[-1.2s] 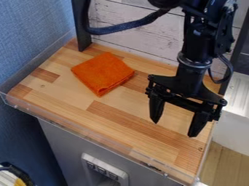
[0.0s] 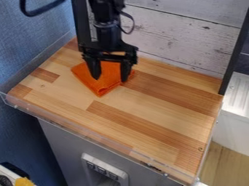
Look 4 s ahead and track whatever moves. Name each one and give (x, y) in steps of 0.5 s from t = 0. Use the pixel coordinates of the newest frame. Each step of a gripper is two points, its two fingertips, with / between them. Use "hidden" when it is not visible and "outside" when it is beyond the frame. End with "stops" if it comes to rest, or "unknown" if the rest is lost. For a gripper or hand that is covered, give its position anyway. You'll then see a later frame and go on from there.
folded orange cloth: (103, 73) (103, 73) (103, 73) (103, 73) (103, 73) (103, 73) (103, 73) (103, 72) (97, 74)
black robot gripper: (96, 80)/(124, 82) (94, 75)/(120, 77) (91, 70)/(117, 73) (95, 70)/(113, 71) (103, 71)/(109, 71) (106, 77)/(111, 77) (108, 81)/(112, 81) (106, 81)/(110, 81) (98, 82)/(104, 83)

